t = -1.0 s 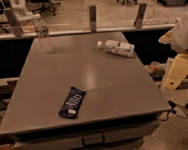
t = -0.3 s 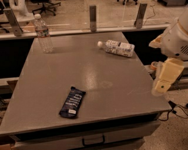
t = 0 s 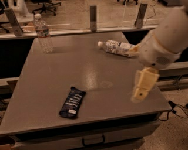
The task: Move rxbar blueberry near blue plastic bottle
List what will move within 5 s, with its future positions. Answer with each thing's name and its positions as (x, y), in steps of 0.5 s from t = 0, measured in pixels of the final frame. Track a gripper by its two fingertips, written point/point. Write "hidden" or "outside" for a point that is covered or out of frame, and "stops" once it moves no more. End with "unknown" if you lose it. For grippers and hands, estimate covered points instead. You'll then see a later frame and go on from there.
dark blue snack bar: (72, 103) (72, 103) (72, 103) (72, 103) (72, 103) (75, 99) (84, 90) (93, 80) (96, 77) (113, 65) (127, 59)
robot gripper: (135, 101)/(129, 52) (112, 111)/(104, 63) (106, 113)/(100, 65) (89, 119)/(88, 71) (78, 120)/(81, 78) (73, 115)/(79, 80) (80, 102)/(87, 73) (88, 89)/(95, 66) (90, 85)/(98, 64) (108, 73)/(115, 53) (122, 66)/(130, 48)

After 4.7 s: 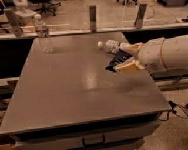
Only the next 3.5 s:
dark blue snack bar: (120, 61) (131, 59) (136, 58) (137, 57) (137, 57) (132, 61) (131, 63) (130, 63)
robot gripper: (115, 68)/(121, 49) (126, 65)/(135, 48) (131, 63)/(140, 48) (132, 62)/(142, 48) (131, 61)/(142, 49) (127, 64)/(140, 51) (124, 67)/(144, 45) (124, 67)/(148, 39)

